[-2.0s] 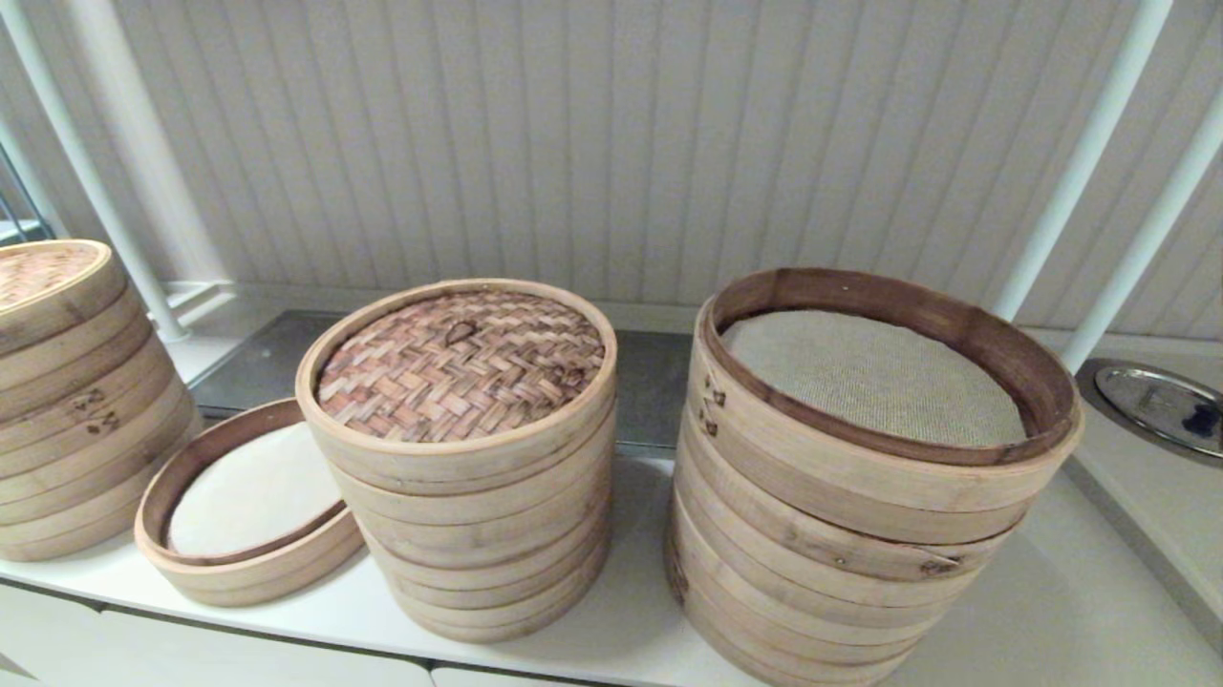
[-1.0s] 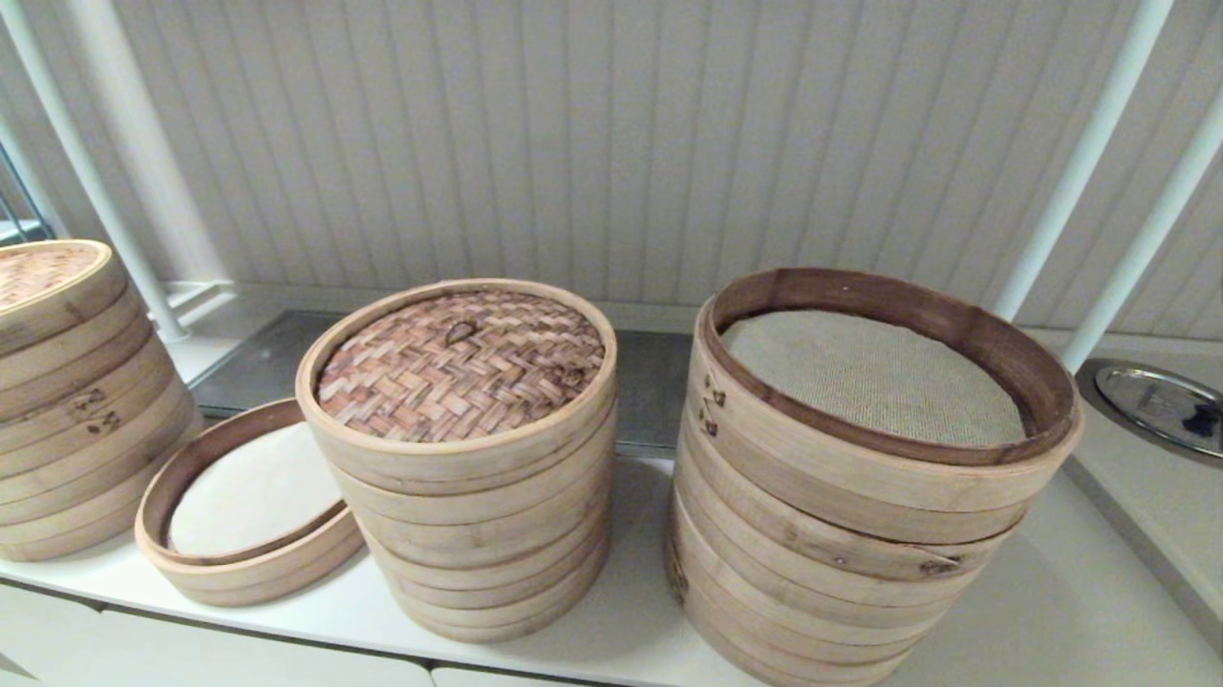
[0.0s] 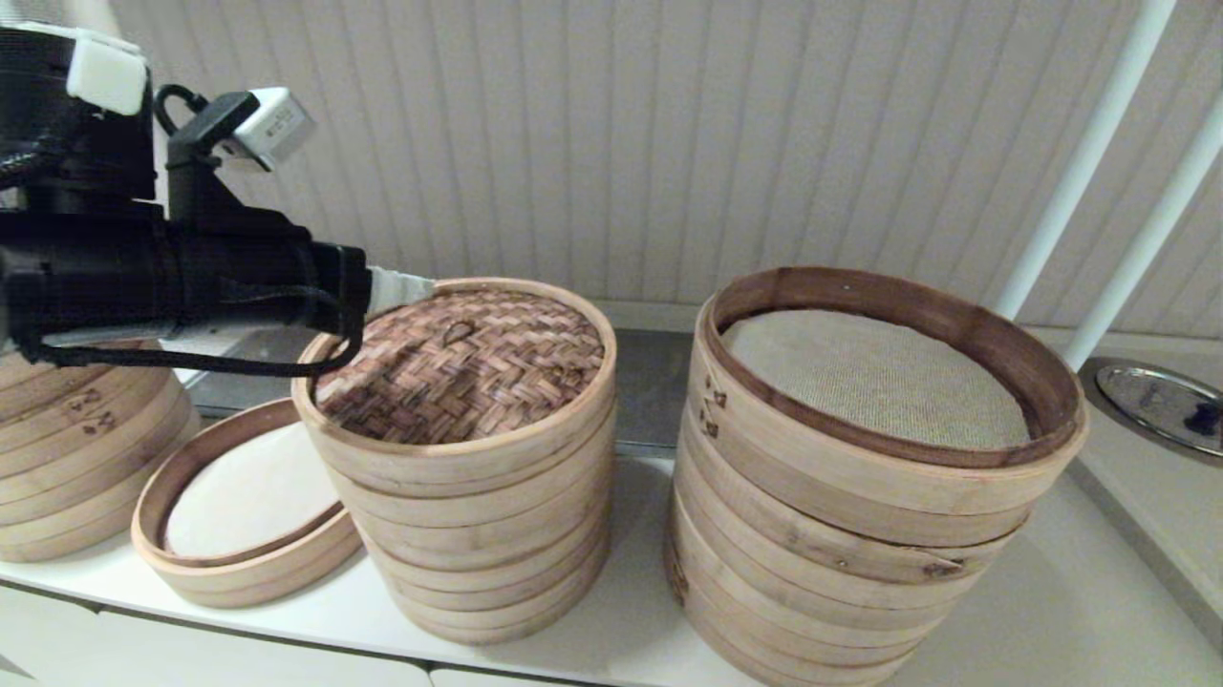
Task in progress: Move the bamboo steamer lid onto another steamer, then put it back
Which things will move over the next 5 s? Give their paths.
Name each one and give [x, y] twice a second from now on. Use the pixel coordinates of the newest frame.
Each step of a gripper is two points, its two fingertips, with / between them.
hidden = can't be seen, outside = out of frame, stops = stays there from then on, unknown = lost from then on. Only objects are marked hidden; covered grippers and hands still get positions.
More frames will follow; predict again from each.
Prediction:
woven bamboo steamer lid: [459, 378] [459, 378] [459, 378] [459, 378] [457, 377] [448, 373] [432, 356] [417, 339] [375, 318] [267, 304] [181, 326]
robot's left gripper: [376, 273]/[429, 283] [411, 295]/[483, 314] [419, 307]/[497, 333] [432, 312]/[486, 331] [459, 322]/[461, 323] [448, 312]/[450, 313] [437, 292]/[439, 293] [435, 288]/[438, 288] [386, 242]/[388, 242] [270, 230]/[272, 231] [175, 243]/[179, 243]

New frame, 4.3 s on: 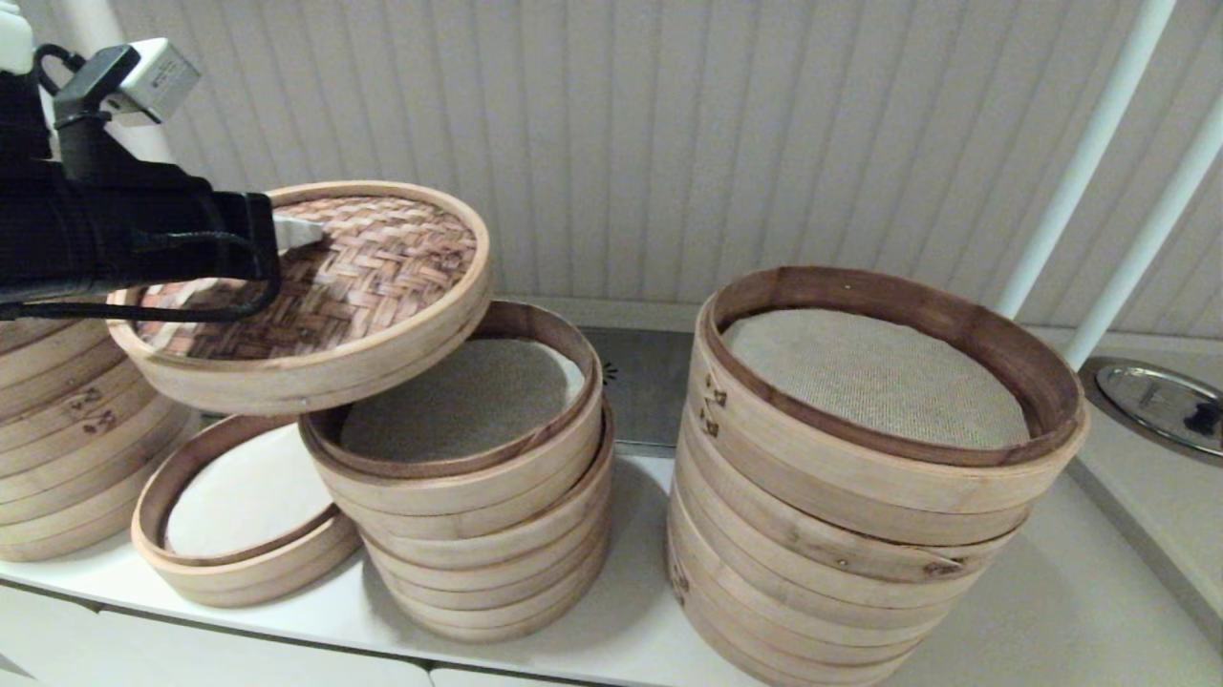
woven bamboo steamer lid: [302, 298] [198, 316] [157, 349] [121, 383] [125, 414] [136, 440] [166, 445] [181, 450] [196, 455] [211, 461] [224, 469]
robot's left gripper: [312, 227]/[314, 228] [207, 244]/[210, 244] [123, 262]/[127, 262] [92, 317]/[96, 316] [99, 344]/[103, 343] [137, 374]/[140, 373] [170, 384]/[172, 383] [178, 381]/[180, 380] [194, 392]/[197, 392] [215, 408]/[218, 407] [249, 425]/[251, 425]

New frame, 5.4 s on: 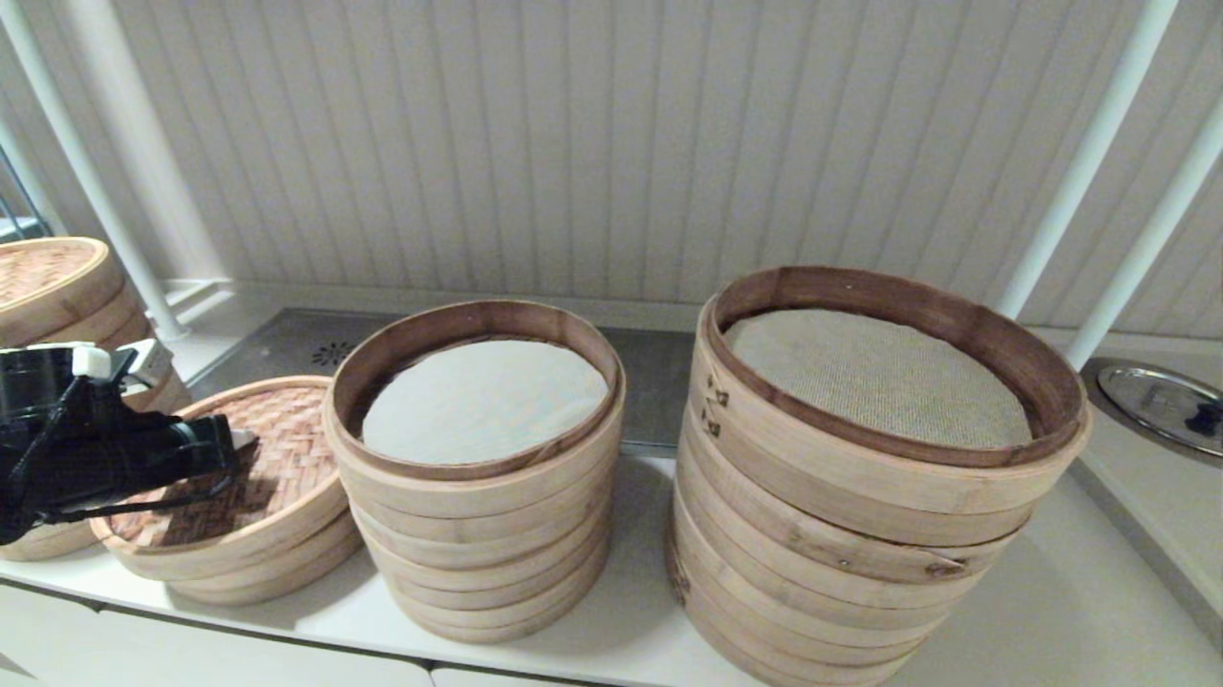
robot's left gripper: [256, 436]/[258, 435] [258, 439]/[260, 439] [260, 431]/[262, 431] [256, 432]/[259, 431] [254, 431]/[256, 431] [254, 428]/[256, 428] [256, 432]/[257, 431] [229, 434]/[275, 421] [157, 398]/[238, 382] [121, 397]/[126, 397] [61, 541]/[64, 541]

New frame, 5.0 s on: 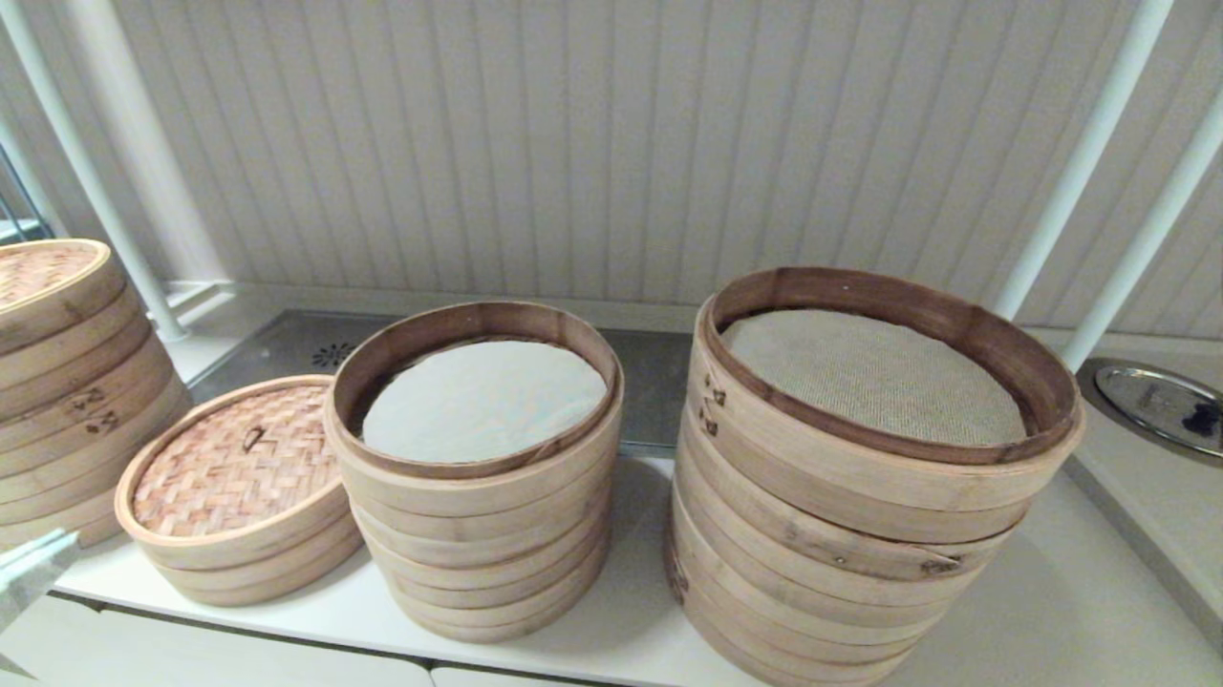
robot's left gripper: [61, 541]/[64, 541] outside outside outside outside outside outside outside outside outside [75, 481]/[94, 477]

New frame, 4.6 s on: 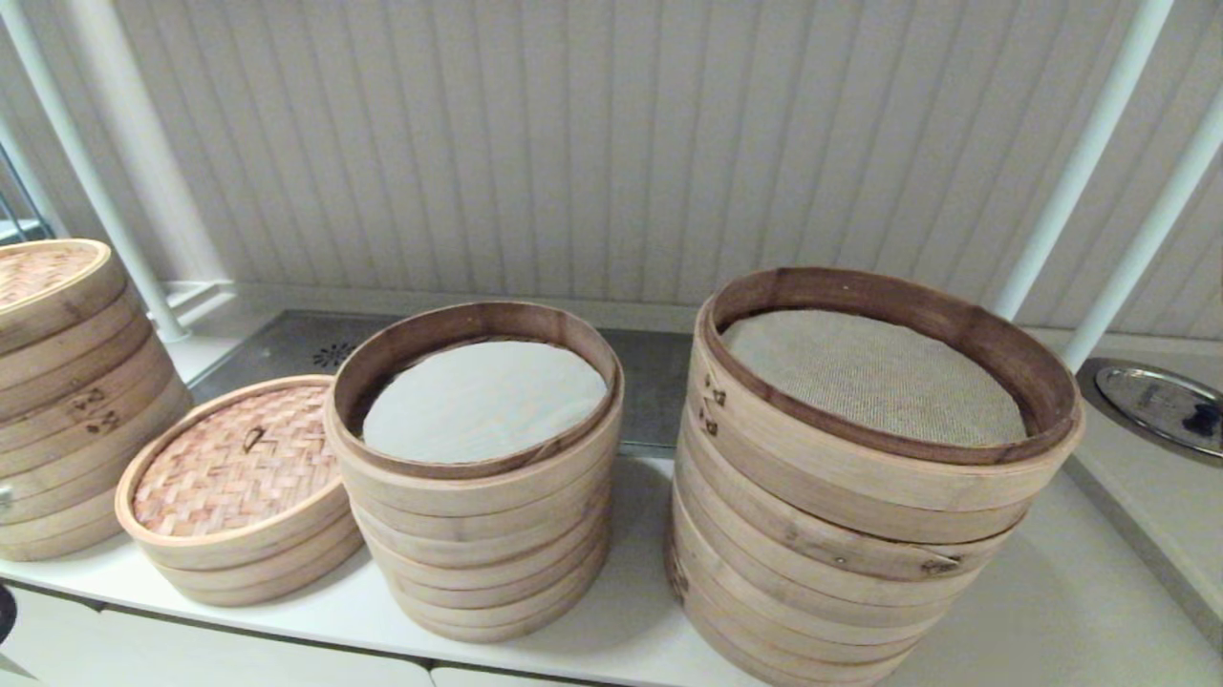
robot's left gripper: outside [77, 472]/[116, 464] [121, 435]/[201, 432] [180, 426]/[260, 429] [204, 430]/[284, 435] [210, 439]/[291, 442] [211, 437]/[291, 440] [247, 435]/[259, 436] [254, 435]/[257, 435] [257, 425]/[260, 425] [253, 415]/[256, 415]

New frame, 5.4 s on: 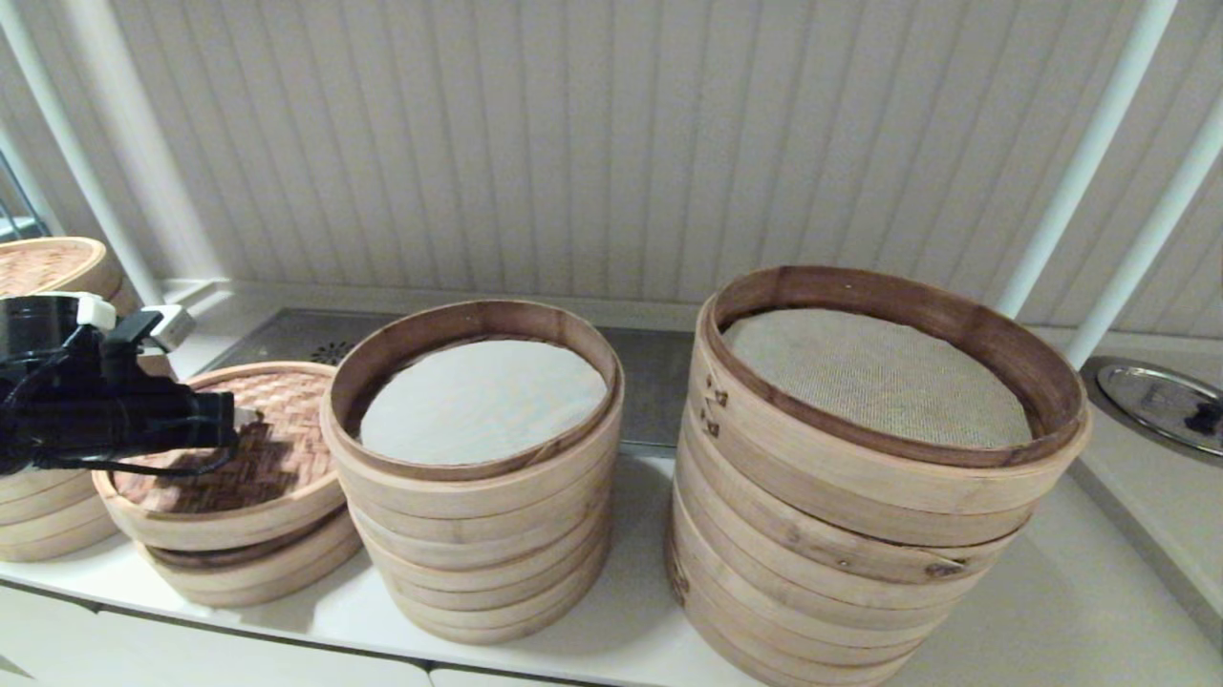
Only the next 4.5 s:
woven bamboo steamer lid: [237, 456] [231, 457] [226, 458] [224, 454] [216, 444] [203, 427] [187, 408] [173, 381] [166, 363] [162, 348]
robot's left gripper: [249, 412]/[252, 412] [239, 410]/[242, 410] [229, 414]/[232, 414] [228, 409]/[231, 409] [221, 396]/[224, 396] [209, 379]/[212, 378] [192, 354]/[195, 354] [178, 325]/[181, 324] [169, 304]/[173, 304] [166, 290]/[169, 290]

